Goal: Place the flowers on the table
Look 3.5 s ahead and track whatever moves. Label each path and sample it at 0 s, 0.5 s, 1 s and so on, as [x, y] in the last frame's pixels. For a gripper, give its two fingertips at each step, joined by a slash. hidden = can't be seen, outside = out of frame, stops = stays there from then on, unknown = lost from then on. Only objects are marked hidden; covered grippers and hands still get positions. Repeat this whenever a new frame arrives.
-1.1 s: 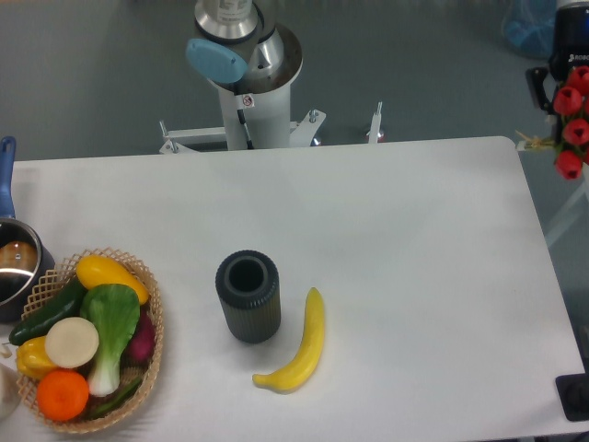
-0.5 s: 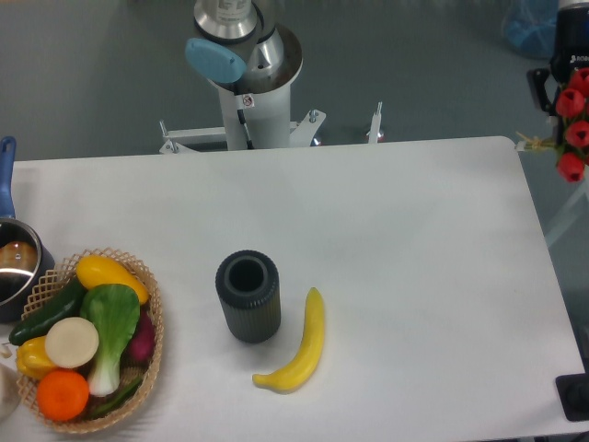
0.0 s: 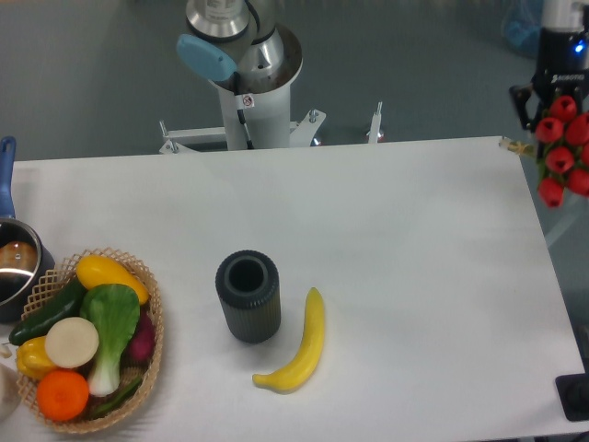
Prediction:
bouquet of red tulips: [562, 150] [531, 204] [491, 263] [449, 311] [437, 323] [425, 327] stops
gripper: [570, 151]/[538, 152] [534, 188]/[505, 189] [492, 246]/[465, 243] [455, 293]/[430, 287] [449, 309]/[421, 302] [472, 304]/[421, 292] [523, 255]/[465, 247] [540, 184]/[485, 166]

